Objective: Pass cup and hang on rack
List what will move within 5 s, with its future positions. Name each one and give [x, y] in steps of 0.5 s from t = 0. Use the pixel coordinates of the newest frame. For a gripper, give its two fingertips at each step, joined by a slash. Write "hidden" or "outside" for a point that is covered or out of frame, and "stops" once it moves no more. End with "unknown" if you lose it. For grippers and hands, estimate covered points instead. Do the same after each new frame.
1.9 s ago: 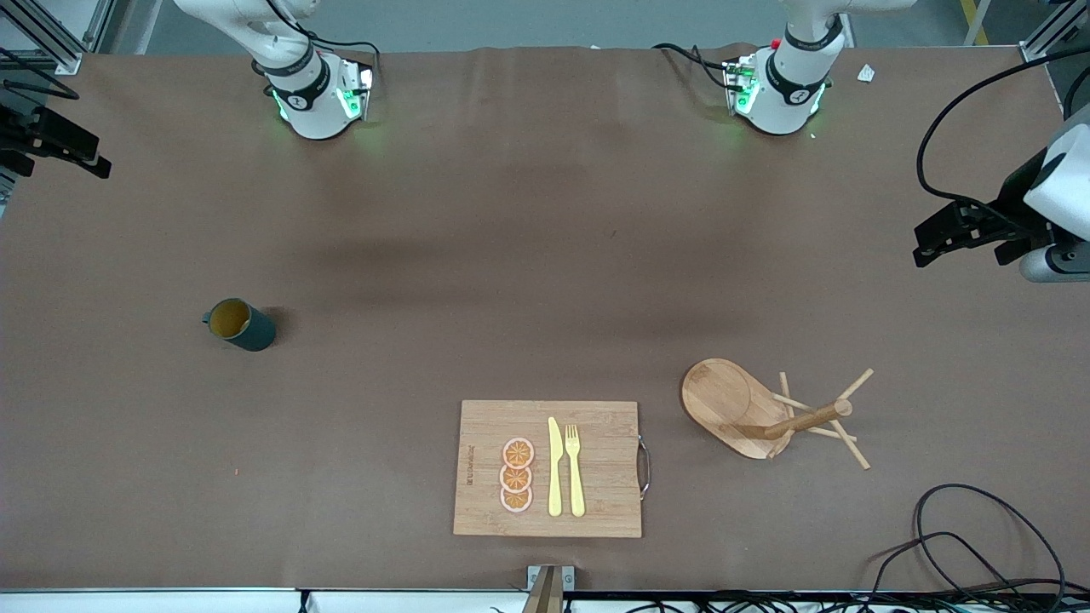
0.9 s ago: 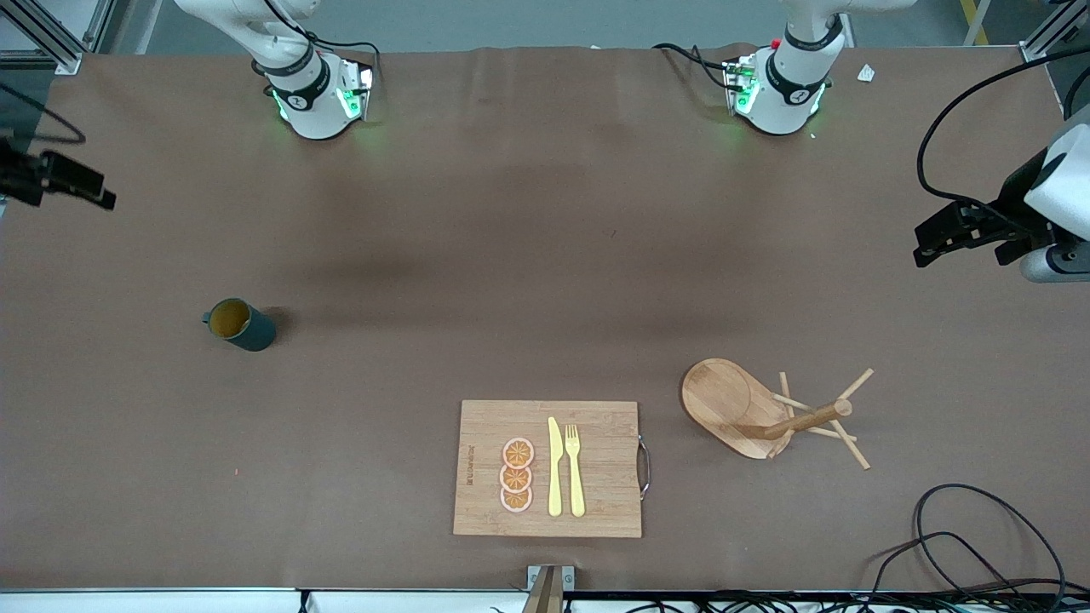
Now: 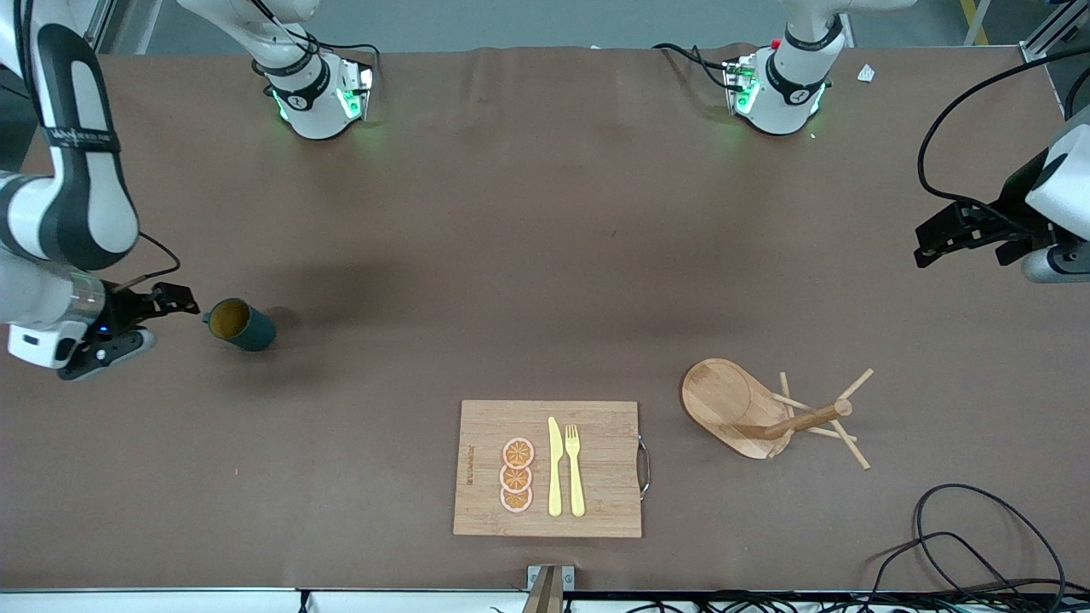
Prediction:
dark teal mug: [240, 324] [241, 324] [243, 323] [249, 320] [281, 319] [371, 311] [456, 306] [524, 306] [543, 292] [560, 279] [560, 279]
robot's left gripper: [921, 262]/[996, 259] [921, 262]/[996, 259] [920, 262]/[996, 259] [920, 262]/[996, 259] [920, 262]/[996, 259] [920, 262]/[996, 259] [921, 262]/[997, 260] [919, 263]/[995, 260] [918, 262]/[993, 260] [905, 260]/[980, 259] [893, 250]/[962, 243]
robot's right gripper: [145, 331]/[192, 309] [184, 344]/[225, 317] [212, 336]/[234, 321] [225, 330]/[227, 329] [254, 332]/[256, 331] [333, 317]/[334, 317] [440, 305]/[442, 304] [507, 302]/[509, 303] [534, 282]/[536, 283] [540, 271]/[548, 273] [509, 256]/[552, 260]

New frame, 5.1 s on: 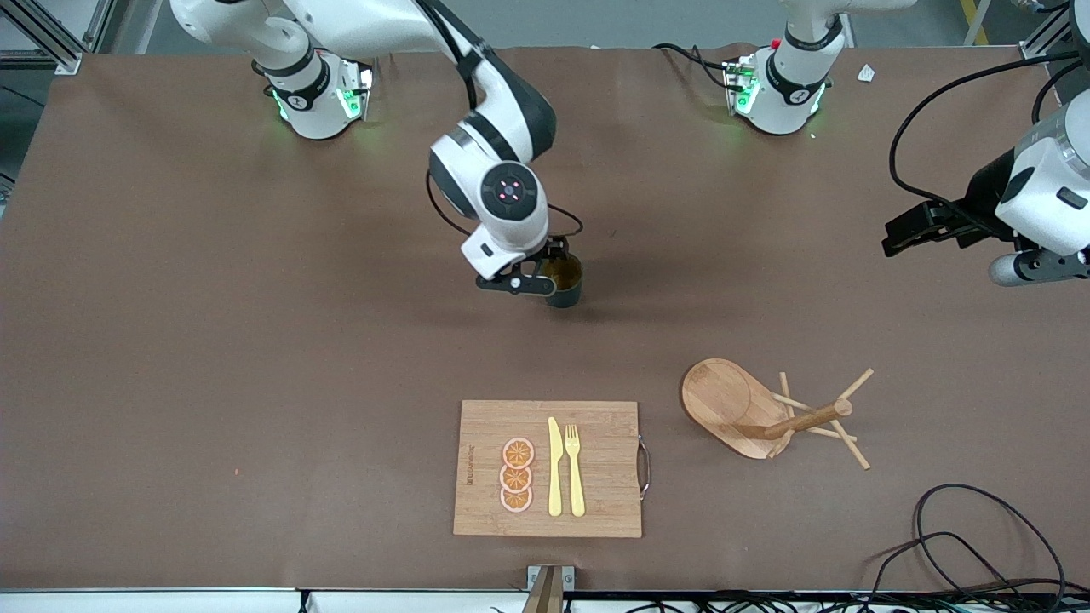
dark teal mug: [560, 279] [560, 279] [560, 279] [560, 279] [560, 279] [560, 279] [558, 281] [557, 284] [557, 296] [558, 299] [583, 312]
robot's left gripper: [889, 250]/[957, 242] [778, 237]/[839, 211] [599, 230]/[647, 195] [524, 248]/[563, 218] [516, 273]/[550, 246] [523, 281]/[556, 256] [531, 281]/[553, 263] [537, 277]/[545, 272] [535, 288]/[544, 282] [519, 280]/[528, 273] [548, 284]/[557, 275]
robot's right gripper: [503, 252]/[549, 256] [380, 270]/[434, 269] [189, 290]/[247, 290] [62, 260]/[123, 259] [13, 237]/[78, 237] [24, 241]/[89, 239] [31, 227]/[95, 230] [49, 222]/[117, 225] [36, 184]/[105, 186] [27, 165]/[98, 168] [25, 165]/[96, 168]

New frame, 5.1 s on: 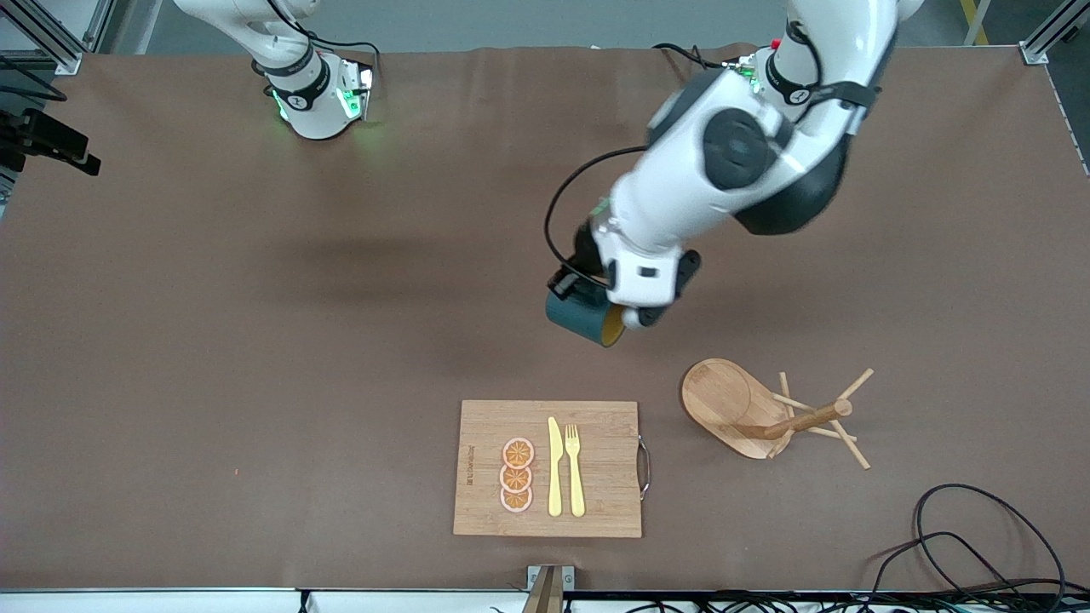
dark teal mug: [586, 313] [663, 335] [717, 351] [750, 367] [773, 379] [784, 385] [777, 403] stops
robot's left gripper: [553, 286]/[561, 277] [648, 313]/[653, 302] [736, 329]/[739, 318] [761, 350]/[762, 339] [789, 360]/[789, 351] [800, 366]/[799, 357] [803, 372]/[801, 357] [832, 383]/[826, 340] [869, 333]/[880, 297] [884, 267]/[932, 252] [914, 235]/[983, 233]

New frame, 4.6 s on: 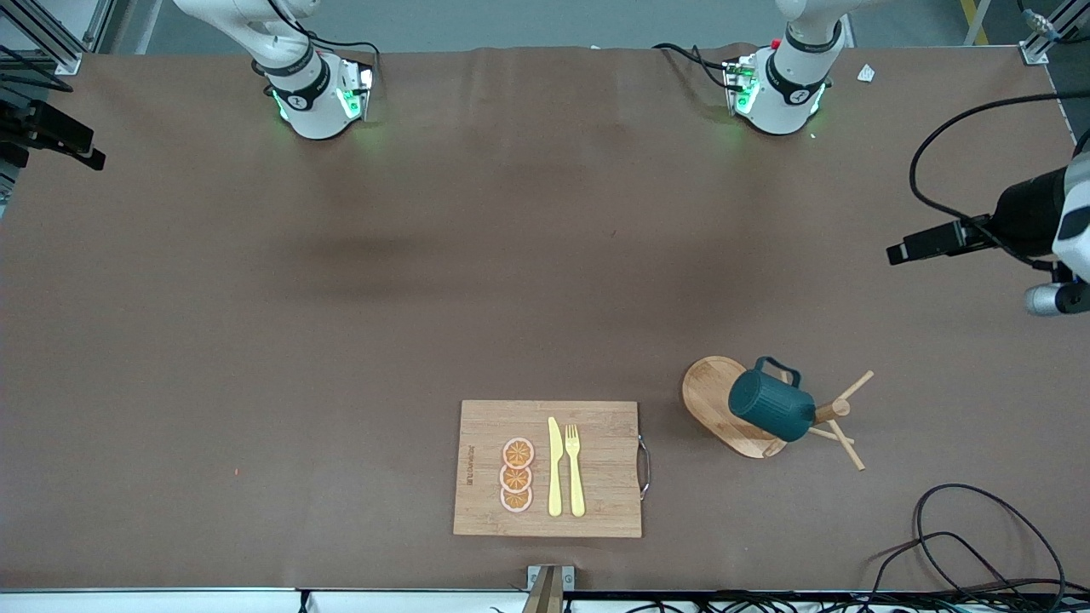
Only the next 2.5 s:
robot's left gripper: [889, 259]/[943, 248] [912, 237]/[981, 235] [891, 254]/[959, 253] [893, 259]/[963, 258] [913, 240]/[986, 237] [931, 224]/[1005, 218]

